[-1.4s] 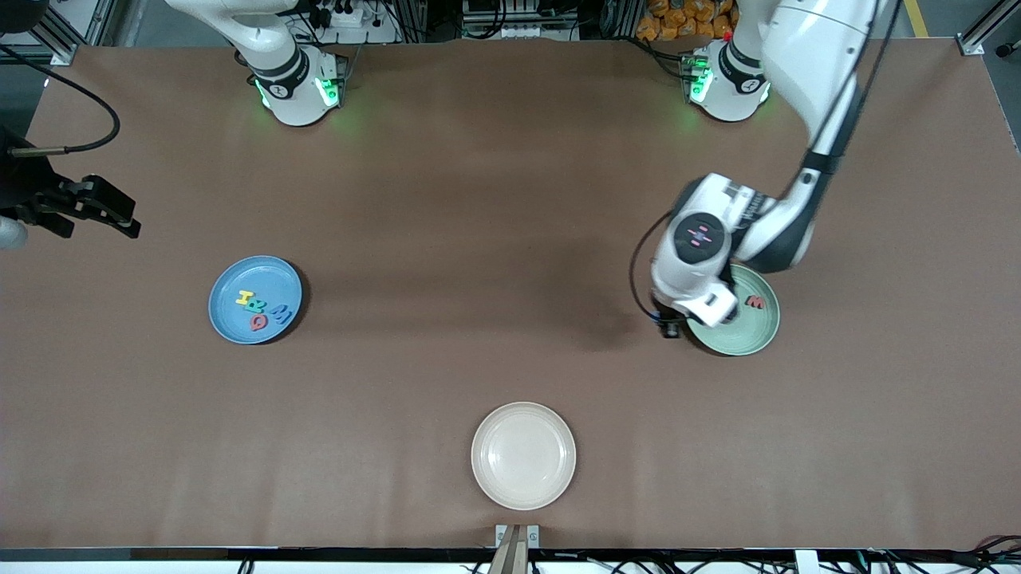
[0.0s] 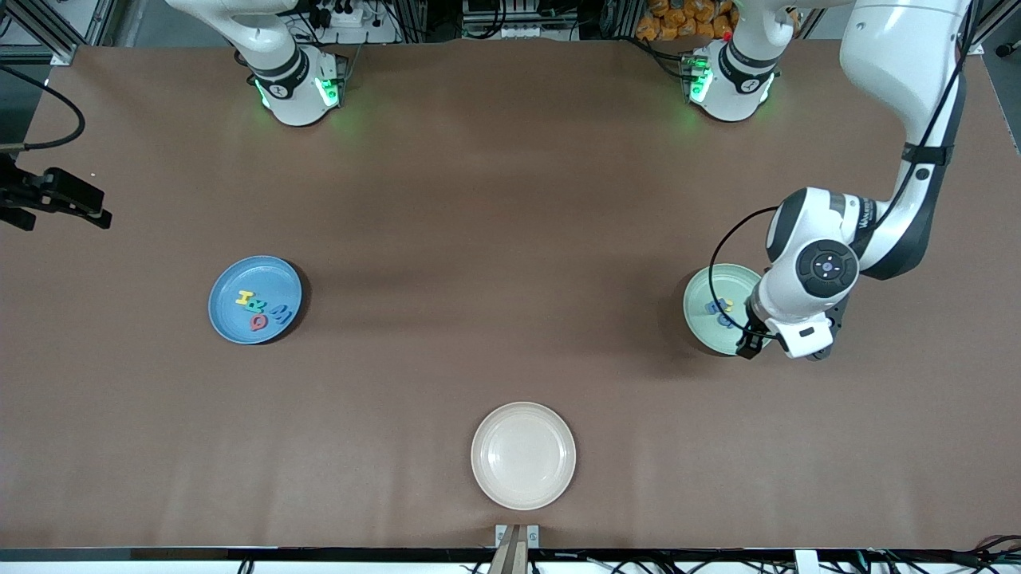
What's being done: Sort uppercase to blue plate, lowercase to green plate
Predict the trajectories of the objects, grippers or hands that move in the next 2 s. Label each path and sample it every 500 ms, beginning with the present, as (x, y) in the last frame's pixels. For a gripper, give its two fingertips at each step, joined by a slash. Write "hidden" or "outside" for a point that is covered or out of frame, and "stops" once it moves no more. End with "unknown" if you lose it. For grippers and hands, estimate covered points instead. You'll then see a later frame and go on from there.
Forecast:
robot's left gripper: (744, 344)/(760, 303) (742, 299)/(780, 273) (757, 268)/(801, 251) (804, 265)/(861, 260) (832, 223)/(898, 221)

